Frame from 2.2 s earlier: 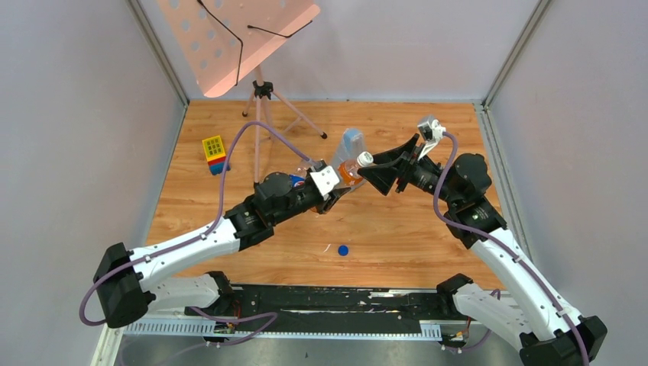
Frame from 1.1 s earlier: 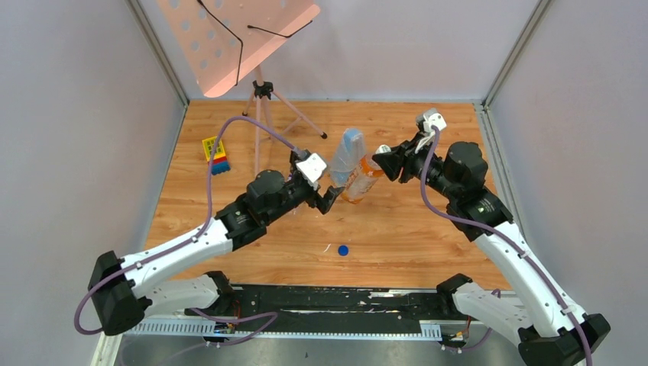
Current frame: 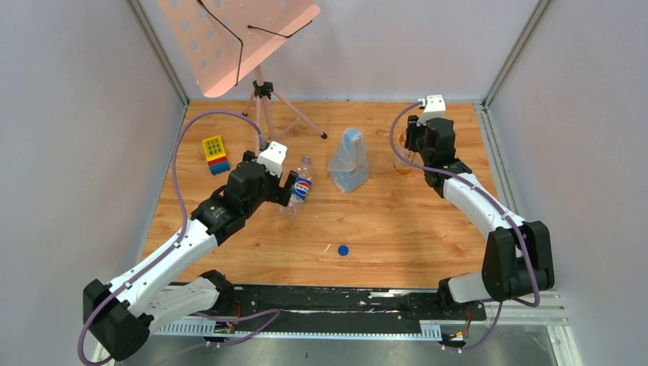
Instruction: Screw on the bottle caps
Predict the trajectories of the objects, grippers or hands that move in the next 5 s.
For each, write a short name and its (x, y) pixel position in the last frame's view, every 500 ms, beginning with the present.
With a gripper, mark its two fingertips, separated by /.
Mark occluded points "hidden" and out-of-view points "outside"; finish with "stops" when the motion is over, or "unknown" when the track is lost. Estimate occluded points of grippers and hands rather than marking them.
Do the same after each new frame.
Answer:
clear Pepsi bottle: (299, 188) (299, 188) (299, 188) (299, 188) (298, 189) (297, 191) (295, 205) (292, 221) (292, 221) (291, 221) (295, 214)
robot's left gripper: (263, 170)/(291, 183) (263, 170)/(290, 183) (262, 172)/(290, 185) (266, 172)/(293, 185) (280, 176)/(305, 186) (285, 182)/(308, 192) (284, 207)/(299, 213) (282, 210)/(306, 219) (286, 206)/(310, 215) (291, 205)/(313, 214) (291, 204)/(308, 212)
robot's right gripper: (409, 130)/(419, 129) (405, 132)/(419, 131) (401, 136)/(422, 135) (402, 135)/(433, 135) (398, 156)/(427, 153) (398, 156)/(426, 154) (396, 158)/(424, 155) (395, 158)/(422, 155) (394, 159)/(422, 155) (393, 159)/(421, 156) (391, 163)/(418, 160)

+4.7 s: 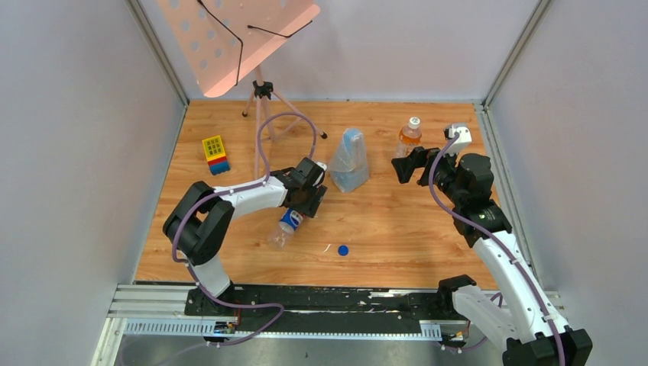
clear Pepsi bottle: (291, 220) (297, 210) (304, 200) (317, 199) (322, 203) (323, 203) (324, 202) (322, 202) (316, 201) (310, 200) (301, 194)
robot's left gripper: (294, 205)/(311, 213) (292, 192)/(310, 201) (302, 181)/(317, 192) (319, 183)/(330, 198) (327, 190)/(336, 206) (328, 189)/(337, 205) (324, 192)/(336, 212) (325, 188)/(336, 206) (324, 189)/(331, 201) (317, 189)/(325, 200) (305, 182)/(314, 193)
robot's right gripper: (393, 159)/(421, 156) (387, 169)/(412, 167) (372, 188)/(390, 183) (341, 183)/(358, 175) (323, 179)/(337, 169) (324, 180)/(330, 176) (327, 177)/(334, 173) (327, 176)/(333, 173) (329, 176)/(340, 171) (344, 189)/(367, 174) (345, 225)/(363, 214)

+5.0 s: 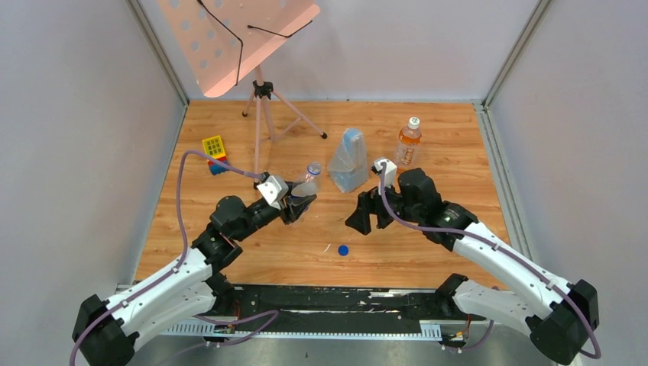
clear Pepsi bottle: (302, 194) (286, 188) (275, 184) (271, 183) (278, 184) (297, 192) (314, 204) (318, 210) (318, 213) (315, 218) (310, 228)
blue bottle cap: (343, 250) (343, 250) (343, 250) (343, 250) (351, 240) hidden (372, 185) (366, 188) (358, 194) (347, 203) (349, 212)
robot's left gripper: (307, 183)/(315, 194) (291, 175)/(302, 185) (274, 174)/(287, 183) (273, 176)/(285, 184) (276, 176)/(288, 184) (302, 181)/(311, 191) (326, 197)/(330, 210) (327, 205)/(328, 219) (329, 209)/(330, 223) (328, 214)/(328, 228) (324, 226)/(322, 237)
robot's right gripper: (346, 222)/(363, 211) (336, 248)/(351, 240) (335, 254)/(347, 246) (338, 254)/(348, 248) (343, 247)/(350, 243) (372, 204)/(380, 203) (371, 189)/(378, 184) (363, 193)/(366, 186) (357, 199)/(358, 191) (351, 207)/(351, 198) (350, 217)/(350, 208)

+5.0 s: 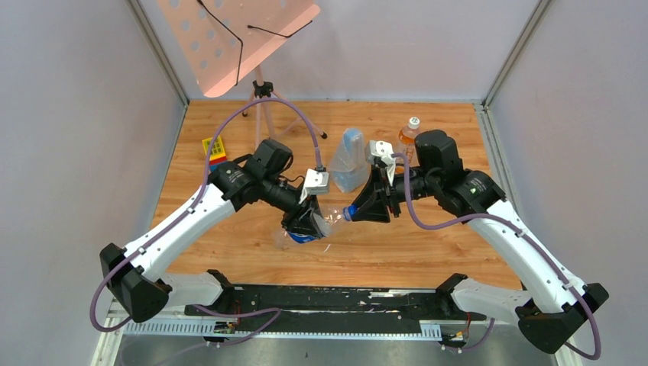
clear Pepsi bottle: (310, 228) (308, 230) (306, 226) (302, 216) (303, 210) (305, 210) (308, 210) (320, 218) (332, 226) (331, 220) (327, 211)
blue bottle cap: (349, 212) (349, 213) (344, 209) (336, 200) (337, 195) hidden hidden hidden (354, 203) (354, 196) (352, 188)
robot's left gripper: (324, 226)/(322, 237) (325, 228)/(323, 239) (320, 220)/(321, 232) (314, 209)/(317, 221) (312, 199)/(317, 210) (313, 190)/(319, 199) (326, 191)/(334, 201) (332, 203)/(336, 213) (344, 219)/(345, 231) (344, 221)/(345, 233) (344, 215)/(345, 227)
robot's right gripper: (350, 217)/(350, 208) (350, 219)/(349, 209) (344, 214)/(343, 204) (336, 203)/(338, 197) (334, 192)/(339, 193) (335, 184)/(344, 187) (336, 185)/(352, 180) (351, 192)/(363, 172) (353, 206)/(357, 181) (354, 212)/(355, 189) (352, 205)/(352, 194)

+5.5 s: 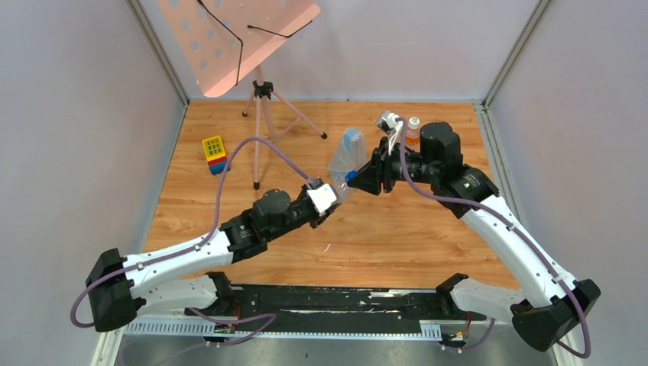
clear Pepsi bottle: (324, 201) (325, 205) (327, 208) (331, 212) (330, 222) (328, 223) (319, 207) (310, 191) (321, 201) (327, 219) (330, 221)
blue bottle cap: (351, 178) (355, 185) (359, 193) (365, 203) (365, 216) (363, 217) (357, 203) (350, 189) (359, 198) (366, 219) (368, 220)
robot's left gripper: (336, 192)/(342, 202) (329, 182)/(337, 191) (327, 186)/(333, 197) (341, 210)/(341, 223) (338, 222)/(337, 234) (337, 222)/(336, 235) (323, 200)/(325, 212) (318, 182)/(321, 192) (329, 196)/(329, 208) (338, 218)/(336, 230) (340, 221)/(338, 233)
robot's right gripper: (347, 183)/(352, 177) (351, 175)/(358, 177) (358, 191)/(374, 172) (371, 227)/(377, 189) (367, 229)/(368, 202) (364, 222)/(364, 212) (350, 203)/(354, 196) (348, 185)/(353, 188) (368, 202)/(379, 186) (374, 230)/(375, 202) (369, 234)/(367, 215)

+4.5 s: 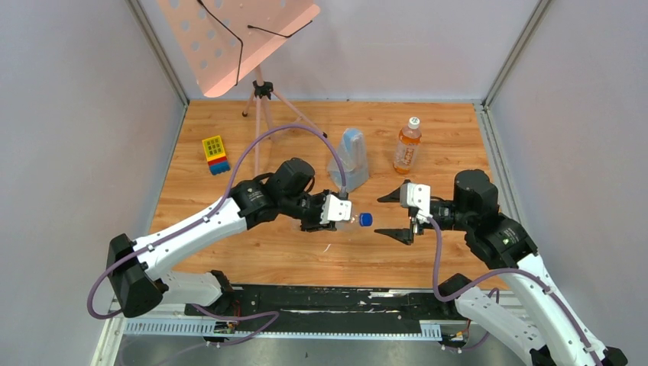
clear Pepsi bottle: (327, 218) (330, 221) (319, 213) (306, 203) (315, 202) (324, 210) (328, 217) (325, 215) (310, 201) stops
blue bottle cap: (366, 219) (368, 220) (357, 211) (344, 199) (353, 199) (361, 209) (364, 216) (362, 216) (348, 196) stops
robot's left gripper: (337, 217)/(336, 229) (340, 221)/(338, 233) (336, 219)/(335, 231) (315, 200)/(317, 212) (323, 197)/(325, 209) (335, 208)/(335, 220) (338, 215)/(337, 227) (336, 218)/(334, 229) (318, 195)/(321, 207) (313, 186)/(316, 196) (322, 190)/(324, 201)
robot's right gripper: (374, 229)/(376, 202) (369, 234)/(367, 214) (363, 226)/(363, 214) (342, 199)/(347, 200) (348, 198)/(356, 195) (372, 227)/(374, 197) (368, 232)/(365, 209) (362, 224)/(361, 213) (344, 196)/(349, 191) (343, 186)/(348, 189) (364, 211)/(372, 188)

